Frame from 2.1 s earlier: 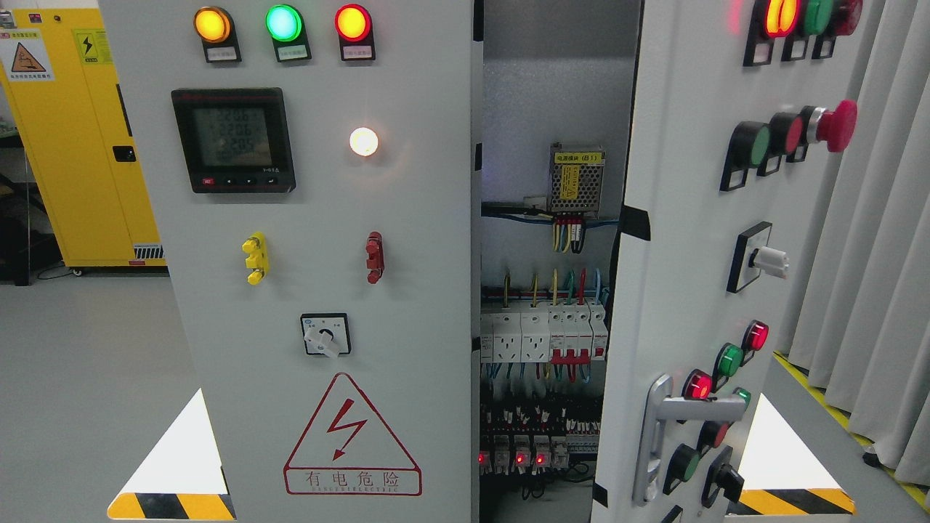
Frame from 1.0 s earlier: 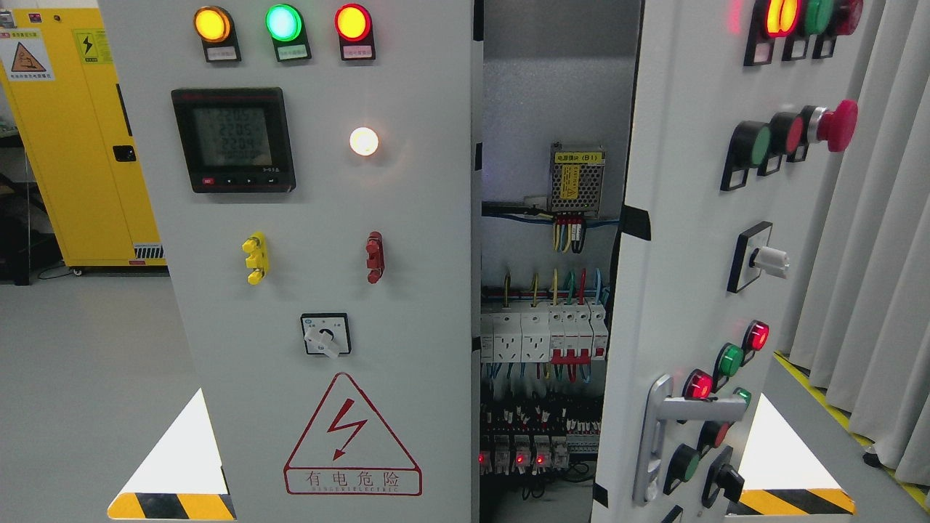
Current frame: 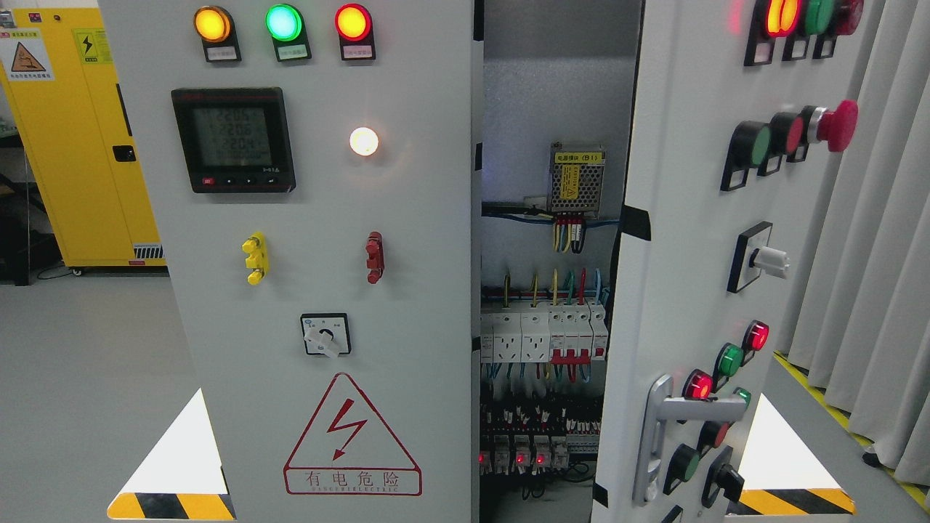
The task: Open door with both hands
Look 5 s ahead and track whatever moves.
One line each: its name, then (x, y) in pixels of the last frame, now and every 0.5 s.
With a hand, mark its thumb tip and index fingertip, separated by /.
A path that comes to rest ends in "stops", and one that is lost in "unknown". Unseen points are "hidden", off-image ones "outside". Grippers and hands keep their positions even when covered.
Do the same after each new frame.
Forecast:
grey cabinet door with buttons and handle: (715, 261) (715, 261) (715, 261) (715, 261) (715, 261) (715, 261) (715, 261) (717, 262) (721, 263) (775, 270) (808, 273)
left robot hand: outside outside (381, 522)/(430, 522) (346, 409)/(430, 404) (378, 325)/(480, 328) (410, 241)/(529, 252) (455, 186)/(583, 205) (521, 184)/(637, 206) (592, 193)/(678, 215) (656, 198)/(755, 222) (705, 202)/(810, 229)

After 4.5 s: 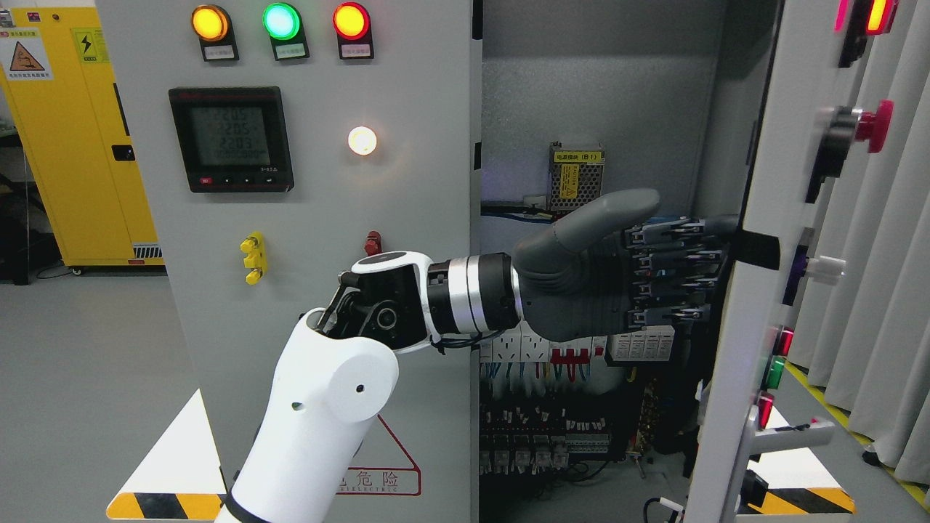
grey cabinet door with buttons and handle: (776, 270) (808, 273) (838, 277) (858, 279) (867, 280) stops
left robot hand: (657, 198)/(756, 222) (706, 202)/(810, 229) (764, 208)/(869, 233) (857, 221)/(929, 235) (929, 257)/(929, 270) (929, 279)/(929, 292) (909, 287)/(929, 294) (889, 296)/(929, 296) (802, 349)/(851, 335) (684, 426)/(728, 392) outside

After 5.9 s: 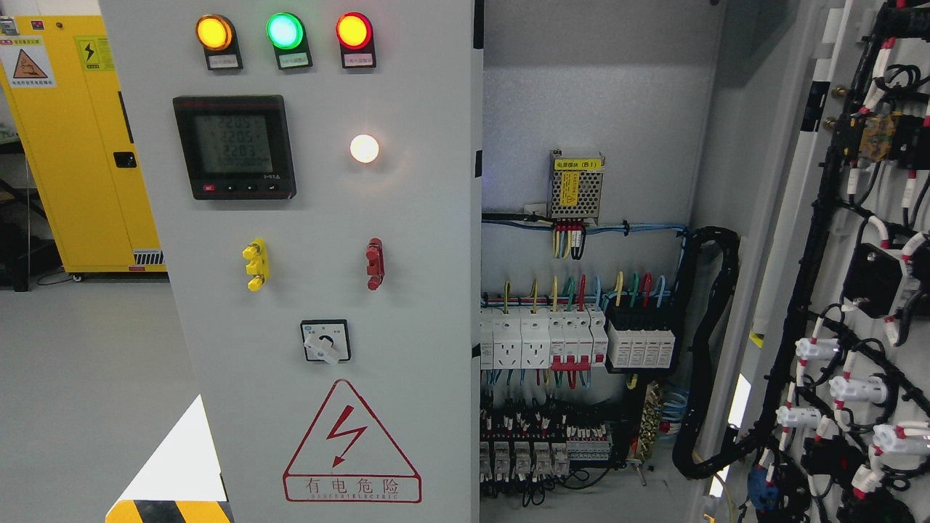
right robot hand: outside outside outside outside outside outside outside (559, 522)/(583, 498) (532, 485)/(553, 416) (512, 418)/(533, 344) (493, 357)/(519, 296)

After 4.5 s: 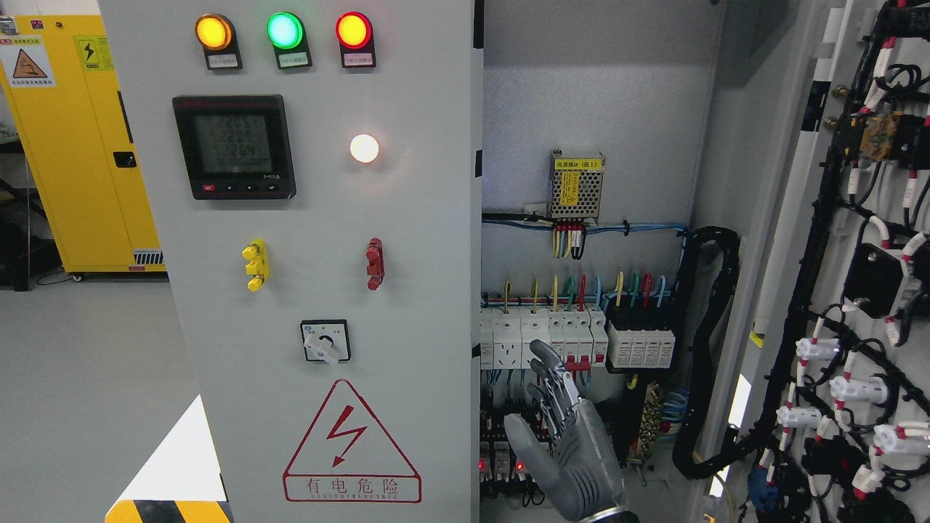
grey cabinet door with meter and warning sign: (317, 261) (317, 261) (317, 261) (317, 261) (317, 261) (317, 261) (317, 261) (315, 264) (310, 269) (186, 281) (83, 291)
right robot hand: (511, 417)/(533, 343) (493, 356)/(519, 295) (484, 314)/(510, 260) (470, 302)/(489, 251) (464, 290)/(475, 244) (463, 283)/(468, 244) (466, 279)/(466, 247) (471, 275)/(465, 247) (467, 279)/(461, 250) (470, 292)/(448, 255) (464, 319)/(427, 271)
human hand: outside outside outside outside outside outside outside (80, 170)/(83, 175) (114, 158)/(120, 159) outside outside

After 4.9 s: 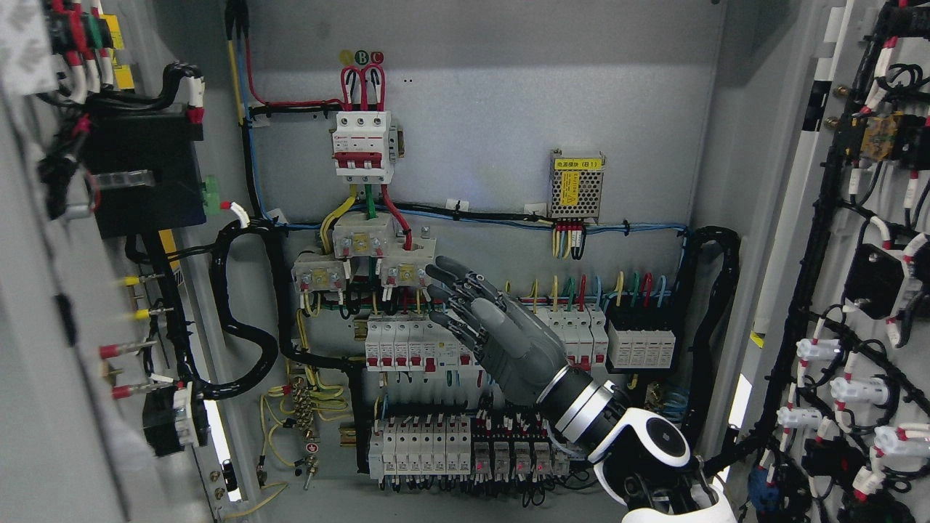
right robot hand: (474, 304)/(437, 259) (421, 384)/(384, 328) (365, 485)/(326, 418) (279, 522)/(233, 511) outside outside outside outside outside (283, 522)/(240, 516) outside

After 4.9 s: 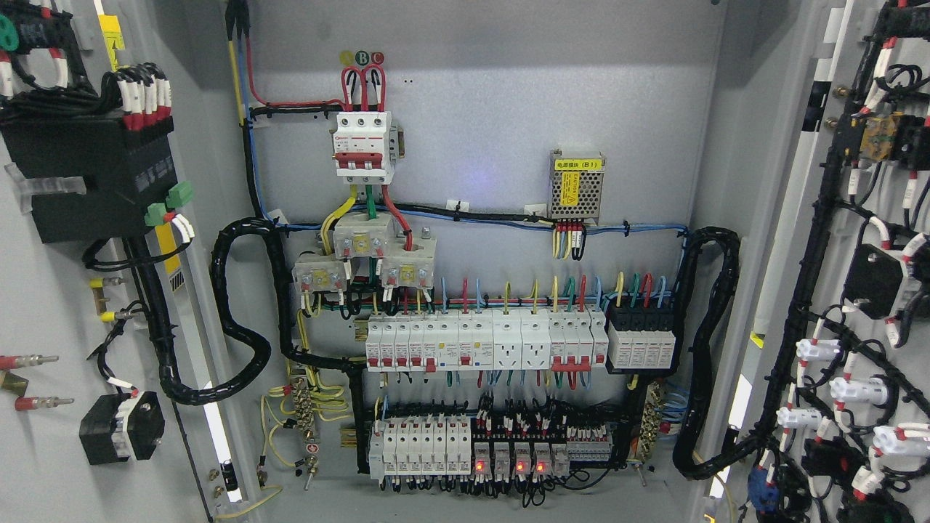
grey cabinet door with meter and warning sign: (73, 291) (73, 291) (73, 291) (73, 291) (73, 291) (73, 291) (73, 291) (65, 291) (57, 291) (49, 290) (44, 288)
grey cabinet door with buttons and handle: (873, 280) (873, 280) (873, 280) (873, 280) (873, 280) (873, 280) (873, 280) (876, 280) (883, 280) (892, 280) (898, 280)
right robot hand: outside outside outside outside outside (719, 522)/(743, 508) (741, 522)/(767, 500) (767, 522)/(795, 501) outside outside outside

